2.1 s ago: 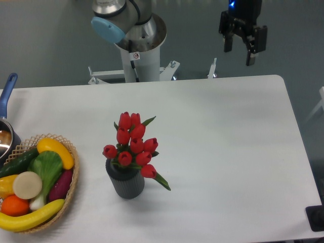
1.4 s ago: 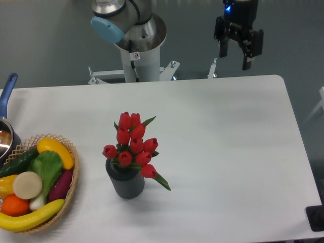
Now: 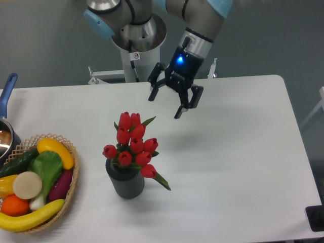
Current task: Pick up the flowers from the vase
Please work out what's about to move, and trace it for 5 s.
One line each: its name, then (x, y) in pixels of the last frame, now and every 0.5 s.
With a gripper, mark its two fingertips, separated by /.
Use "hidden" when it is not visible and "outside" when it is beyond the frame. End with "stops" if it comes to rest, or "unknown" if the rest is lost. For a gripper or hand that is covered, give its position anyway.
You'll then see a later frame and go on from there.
gripper: (174, 117)/(150, 101) (164, 131)/(141, 112) (149, 144)/(128, 122) (151, 150)/(131, 129) (151, 153)/(130, 132) (150, 153)/(130, 132) (151, 153)/(131, 131) (149, 157)/(130, 135) (142, 160)/(124, 138) (140, 162)/(122, 139) (135, 165)/(118, 142)

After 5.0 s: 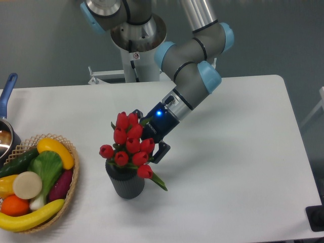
red tulip bouquet: (130, 148) (129, 150) (128, 151) (126, 150) (123, 148) (122, 148) (122, 146) (124, 143) (128, 135) (133, 126) (136, 116)
gripper: (135, 165)/(118, 142) (133, 168)/(116, 145) (131, 170)/(115, 146) (130, 170)/(113, 146) (125, 169)/(114, 152) (122, 167)/(115, 156) (122, 166)/(116, 157) (121, 163)/(115, 154) (127, 156)/(120, 147) (131, 149)/(123, 140) (134, 140)/(125, 131)

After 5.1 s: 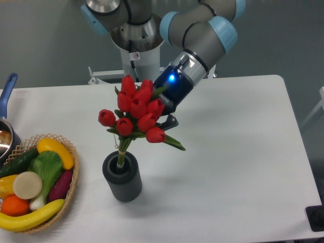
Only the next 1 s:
red tulip bouquet: (137, 114) (139, 102) (141, 89)
gripper: (134, 138)/(125, 130) (132, 128)/(122, 119) (134, 117)/(123, 108)

